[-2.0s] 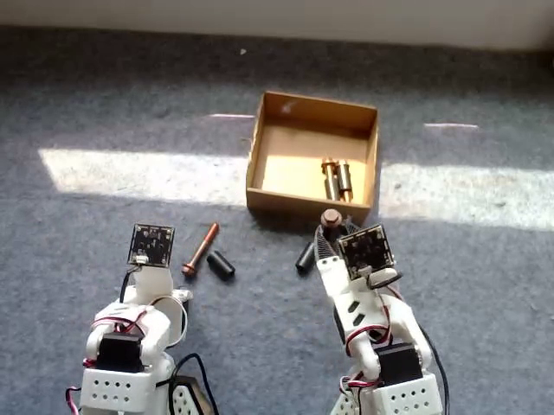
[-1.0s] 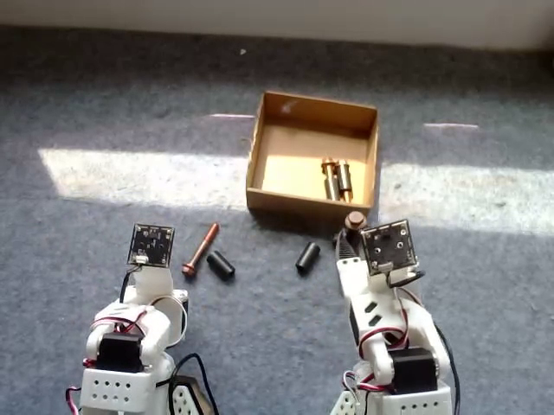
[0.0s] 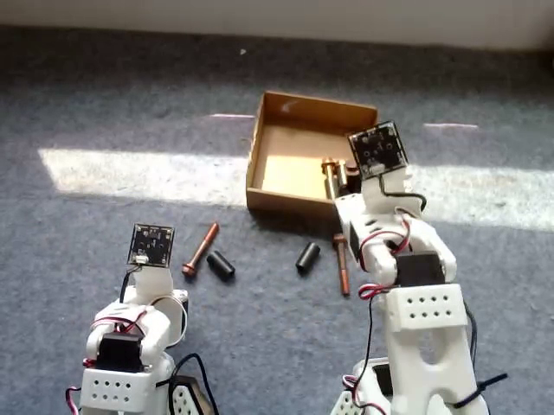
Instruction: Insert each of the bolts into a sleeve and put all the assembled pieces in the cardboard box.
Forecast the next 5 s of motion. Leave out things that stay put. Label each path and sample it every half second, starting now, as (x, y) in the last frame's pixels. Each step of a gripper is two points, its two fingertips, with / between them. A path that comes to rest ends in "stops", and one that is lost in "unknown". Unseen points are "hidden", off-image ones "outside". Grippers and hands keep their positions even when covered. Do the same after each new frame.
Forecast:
bolt assembled with black sleeve: (353, 183) (341, 148) (342, 163) (344, 174) (346, 177) hidden hidden hidden (346, 178) stops
bolt assembled with black sleeve: (331, 181) (331, 181) (330, 181) (325, 183) (317, 184) (317, 184) (317, 184) (317, 184) (317, 184) hidden (317, 184)
bolt assembled with black sleeve: (345, 181) hidden hidden hidden (359, 182) (360, 182) hidden hidden (360, 182) stops
right gripper: (345, 182)/(364, 178) (332, 150)/(351, 146) (333, 166)/(351, 162) (335, 176)/(354, 172) (339, 178)/(361, 173) (333, 196)/(357, 190) (313, 238)/(338, 232) (304, 246)/(329, 244) (296, 253)/(322, 254) (295, 252)/(320, 255) (297, 255)/(318, 260)

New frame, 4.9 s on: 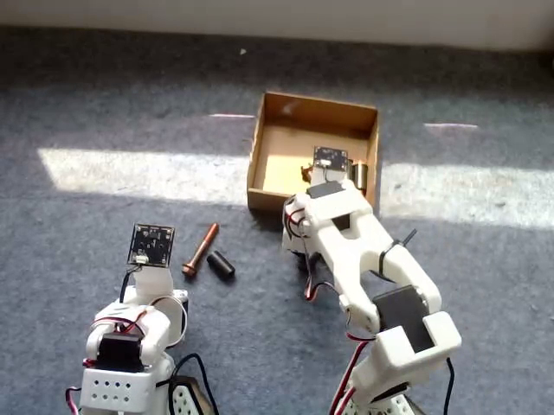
black sleeve: (307, 257) (308, 258) (310, 263) hidden hidden hidden (345, 257) (363, 248) (389, 242) stops
left gripper: (158, 278)/(164, 279) (158, 278)/(164, 279) (158, 278)/(164, 279) (158, 278)/(164, 279) (158, 278)/(164, 279) (158, 278)/(164, 279) (151, 276)/(157, 276) (138, 268)/(145, 268) (132, 259)/(140, 260) (158, 244)/(175, 252) (175, 246)/(197, 259)
right gripper: (297, 255)/(319, 260) (299, 256)/(318, 261) (307, 260)/(324, 264) (327, 257)/(346, 261) (332, 258)/(351, 263) (330, 259)/(352, 262) (332, 247)/(355, 250) (351, 238)/(373, 242) (379, 231)/(400, 236) stops

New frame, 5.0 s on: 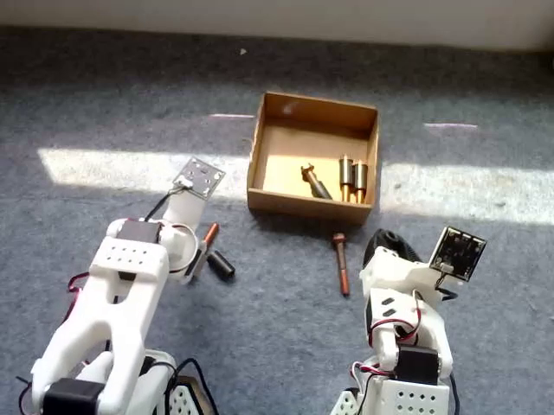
copper-coloured bolt: (200, 251) (202, 251) (203, 250) hidden hidden (205, 285) (202, 297) (200, 310) stops
left gripper: (175, 246)/(197, 259) (192, 250)/(204, 258) (191, 244)/(199, 252) (183, 246)/(187, 256) (182, 263)/(182, 273) (181, 269)/(182, 282) (173, 260)/(181, 280) (164, 252)/(179, 278) (170, 266)/(184, 285) (176, 280)/(190, 292) (183, 295)/(197, 302)

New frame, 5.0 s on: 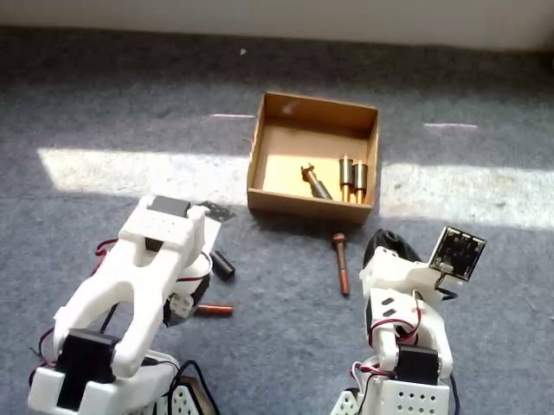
copper-coloured bolt: (200, 310) (204, 295) (209, 282) (209, 282) (209, 283) (209, 283) (209, 283) (209, 283) (209, 283) (209, 285) (208, 288)
left gripper: (183, 295)/(197, 302) (184, 281)/(192, 288) (179, 253)/(187, 256) (172, 254)/(181, 255) (166, 256)/(177, 256) (163, 262)/(186, 259) (174, 271)/(202, 266) (181, 279)/(210, 270) (182, 281)/(209, 271) (185, 282)/(209, 273) (188, 283)/(210, 275)

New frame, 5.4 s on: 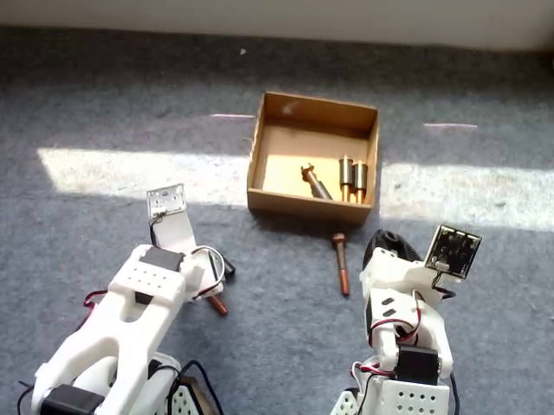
black sleeve: (389, 242) (389, 242) (389, 242) (387, 243) (384, 246) (368, 247) (345, 250) (324, 253) (303, 250) (278, 245) (271, 240)
copper-coloured bolt: (207, 290) (197, 293) (194, 286) (189, 265) (177, 231) (172, 205) (203, 201) (229, 206) (246, 210) (254, 210) (254, 210)
left gripper: (190, 284)/(210, 278) (187, 284)/(200, 280) (185, 274)/(197, 271) (180, 254)/(193, 251) (170, 220)/(184, 218) (164, 195)/(181, 192) (191, 190)/(210, 187) (214, 194)/(235, 192) (230, 197)/(250, 196) (235, 196)/(256, 195) (235, 196)/(256, 195)
right gripper: (379, 231)/(400, 236) (379, 231)/(400, 236) (379, 231)/(400, 236) (378, 232)/(399, 237) (374, 234)/(395, 238) (356, 237)/(379, 238) (333, 240)/(357, 241) (311, 245)/(335, 241) (289, 243)/(311, 233) (263, 241)/(285, 226) (258, 241)/(275, 221)

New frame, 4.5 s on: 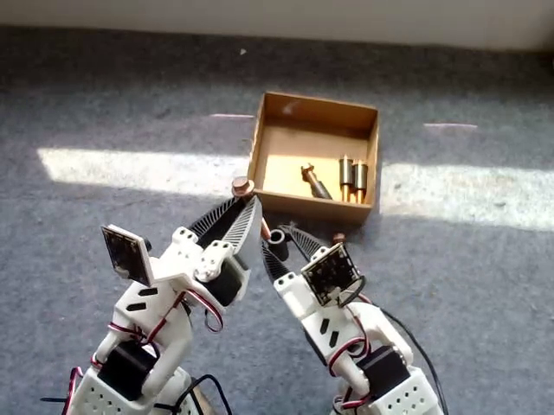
black sleeve: (278, 245) (271, 240) (270, 241) (271, 242) (273, 241) (274, 241) (281, 240) (291, 240) (300, 242) (308, 243) (324, 243)
copper-coloured bolt: (254, 210) (254, 210) (255, 208) (259, 213) (267, 226) (273, 238) (282, 240) (292, 241) (301, 242) (309, 243) (325, 244)
left gripper: (235, 196)/(256, 195) (235, 196)/(256, 195) (236, 195)/(256, 194) (243, 201)/(262, 201) (250, 213)/(270, 214) (255, 223)/(276, 226) (264, 227)/(283, 234) (240, 222)/(255, 229) (193, 211)/(202, 216) (150, 210)/(154, 212) (132, 216)/(138, 217)
right gripper: (263, 241)/(285, 226) (258, 241)/(275, 221) (257, 241)/(274, 222) (258, 243)/(276, 224) (261, 242)/(279, 223) (263, 242)/(281, 222) (270, 239)/(288, 221) (279, 236)/(299, 221) (286, 236)/(309, 223) (293, 235)/(319, 224) (310, 235)/(336, 226)

